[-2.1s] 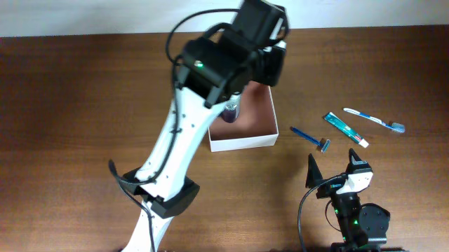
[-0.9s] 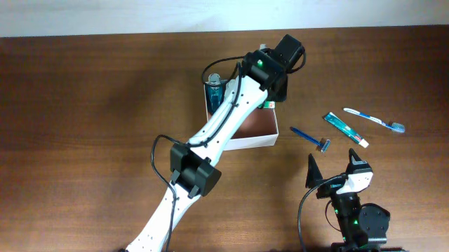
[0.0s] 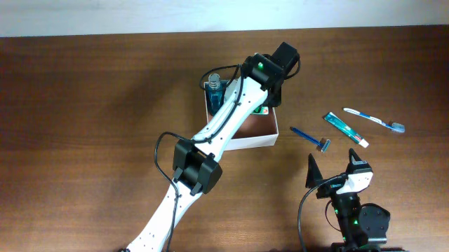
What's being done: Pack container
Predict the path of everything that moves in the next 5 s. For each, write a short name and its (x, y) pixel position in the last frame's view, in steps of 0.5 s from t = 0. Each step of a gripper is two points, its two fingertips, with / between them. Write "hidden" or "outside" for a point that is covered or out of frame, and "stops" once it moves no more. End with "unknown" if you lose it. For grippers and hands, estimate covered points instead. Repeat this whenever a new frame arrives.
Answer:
green soap box: (260, 102) (255, 110) stops
robot's left gripper: (252, 99)/(268, 99) (251, 98)/(269, 99) (258, 77)/(279, 79) (201, 47)/(244, 52) (95, 32)/(144, 22) (70, 65)/(113, 55) (84, 77)/(125, 67) stops
robot's right gripper: (311, 155)/(346, 151) (311, 155)/(346, 151) (311, 155)/(346, 151) (311, 155)/(346, 151) (311, 155)/(346, 151) (311, 155)/(346, 151) (295, 163)/(322, 153) (309, 163)/(345, 140) (305, 125)/(338, 110) (308, 116)/(338, 107) (311, 126)/(338, 111)

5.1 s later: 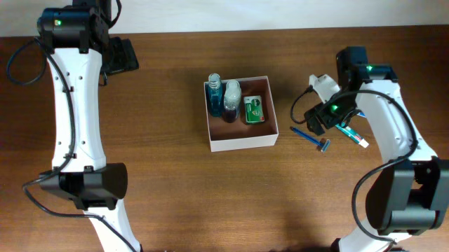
blue razor: (311, 139) (311, 139) (311, 139) (311, 139) (311, 138) (313, 132) (302, 108) (265, 106) (254, 119) stops
robot's right gripper: (310, 129)/(337, 114) (308, 136)/(332, 119) (304, 146)/(325, 128) (303, 150)/(324, 132) (311, 141)/(315, 137) (313, 136)/(313, 136) (296, 101)/(296, 101) (262, 97)/(262, 97) (260, 97)/(290, 94) (320, 104)/(354, 96) (334, 127)/(364, 121)

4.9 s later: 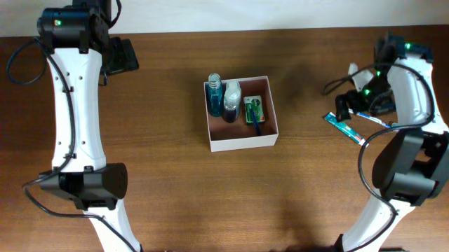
teal toothpaste tube: (346, 130) (346, 130) (346, 130) (346, 130) (346, 131) (346, 132) (333, 121) (298, 89) (274, 103) (261, 119) (261, 119)
robot's right gripper: (337, 119)/(368, 115) (333, 143)/(360, 134) (335, 139)/(360, 126) (332, 137)/(356, 124) (329, 140)/(353, 127) (337, 137)/(346, 132) (331, 122)/(331, 122) (295, 82)/(295, 82) (267, 94)/(273, 93) (277, 89)/(291, 89) (342, 77)/(373, 91)

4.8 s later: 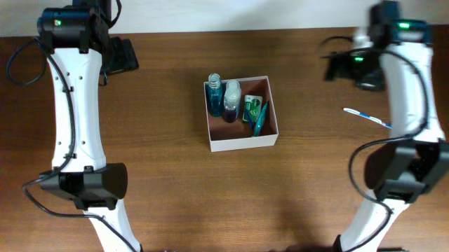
blue and white toothbrush: (375, 120) (375, 120) (375, 120) (375, 120) (375, 120) (375, 120) (375, 120) (375, 120) (373, 124) (376, 124) (344, 105)
robot's right gripper: (327, 79)/(360, 88) (347, 73)/(373, 94) (388, 81)/(393, 114) (391, 94)/(391, 123) (388, 102)/(386, 129) (380, 108)/(379, 132) (378, 108)/(376, 132) (377, 107)/(374, 132) (371, 123)/(371, 127) (370, 130)/(370, 130) (364, 89)/(364, 89)

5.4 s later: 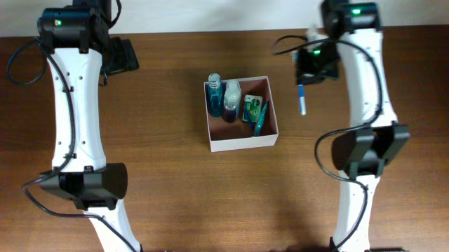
blue and white toothbrush: (300, 83) (262, 99) (250, 115) (257, 114) stops
robot's right gripper: (295, 84)/(295, 84) (259, 98)/(260, 98) (252, 109)/(256, 111) (278, 111)/(278, 111) (301, 93)/(342, 100) (323, 155)/(366, 165) (323, 156)/(367, 164) (313, 141)/(352, 149) (324, 157)/(357, 167) (326, 150)/(360, 155) (321, 152)/(355, 155)

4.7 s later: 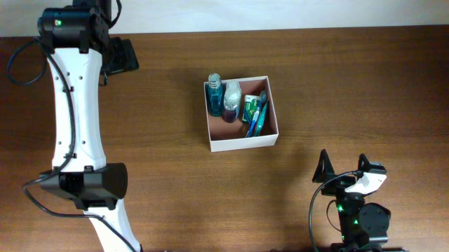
robot's left gripper: (86, 77)/(126, 67) (86, 77)/(126, 67) (86, 77)/(126, 67) (86, 77)/(126, 67) (86, 77)/(126, 67) (120, 73)/(158, 65) (122, 120)/(161, 119) (125, 142)/(165, 146) (121, 151)/(161, 156) (128, 157)/(165, 163) (128, 157)/(165, 163)

